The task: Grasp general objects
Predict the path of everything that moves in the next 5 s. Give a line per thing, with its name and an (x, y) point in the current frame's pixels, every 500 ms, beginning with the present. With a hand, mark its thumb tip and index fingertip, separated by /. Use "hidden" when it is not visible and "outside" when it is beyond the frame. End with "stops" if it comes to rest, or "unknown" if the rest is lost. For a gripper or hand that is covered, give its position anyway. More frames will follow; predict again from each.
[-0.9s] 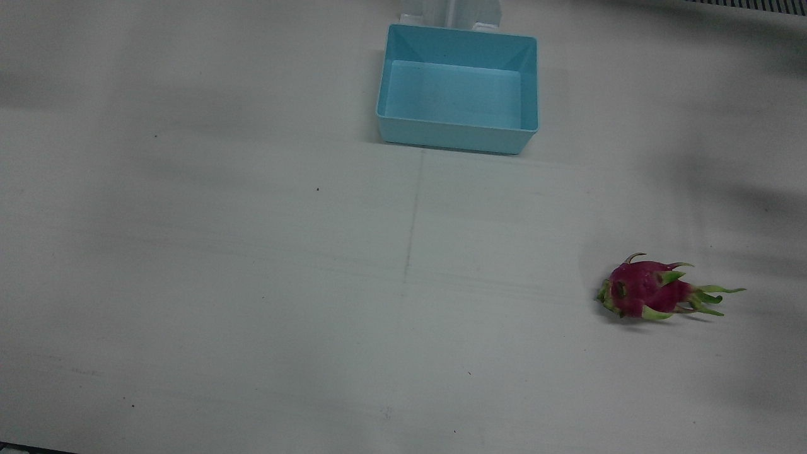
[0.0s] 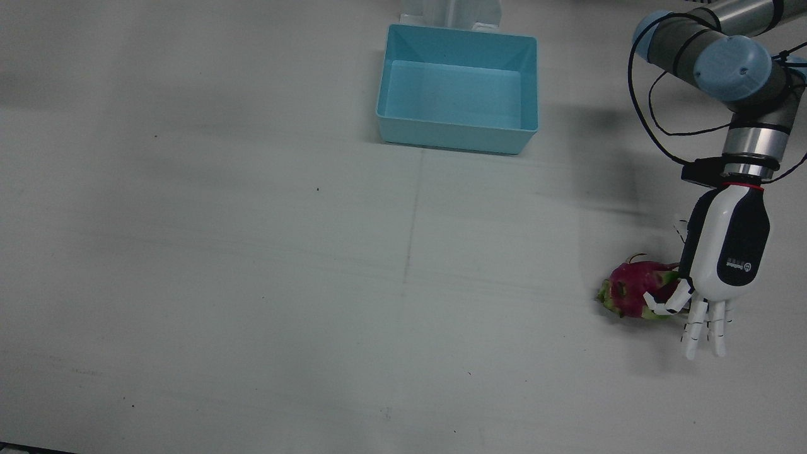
pink dragon fruit: (656, 290) (652, 289) (652, 288) (653, 286) (656, 282) (659, 279) (664, 276) (654, 266) (635, 248) (607, 223) (552, 164)
white five-fingered robot hand: (680, 223)/(646, 294) (652, 227)/(618, 295) (652, 229)/(617, 298) (653, 232)/(618, 299) (657, 236)/(621, 299) (660, 241)/(625, 297) (664, 245)/(630, 293) (660, 237)/(619, 278) (647, 225)/(599, 255) (625, 209)/(571, 223) (571, 153)/(513, 157)

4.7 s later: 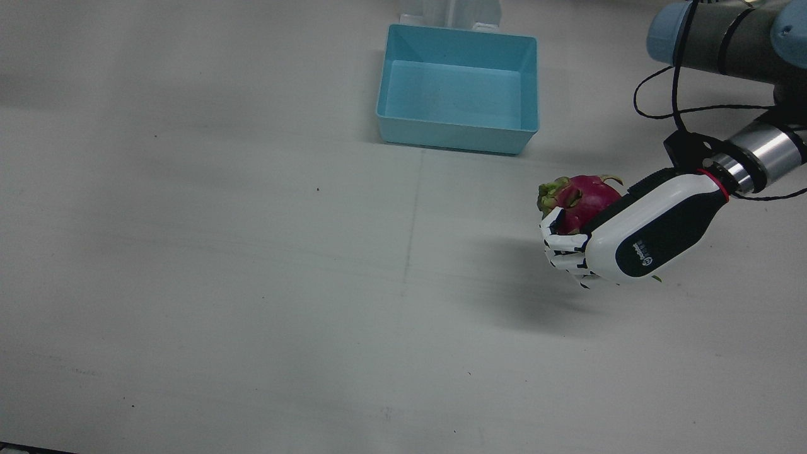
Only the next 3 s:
pink dragon fruit: (595, 213) (521, 130) (447, 46) (435, 22) (455, 47) (468, 78) (468, 78)
white five-fingered robot hand: (617, 203)/(560, 209) (539, 118)/(481, 120) (462, 34)/(401, 31) (449, 7)/(391, 1) (470, 20)/(420, 21) (536, 80)/(493, 98) (714, 227)/(667, 269)

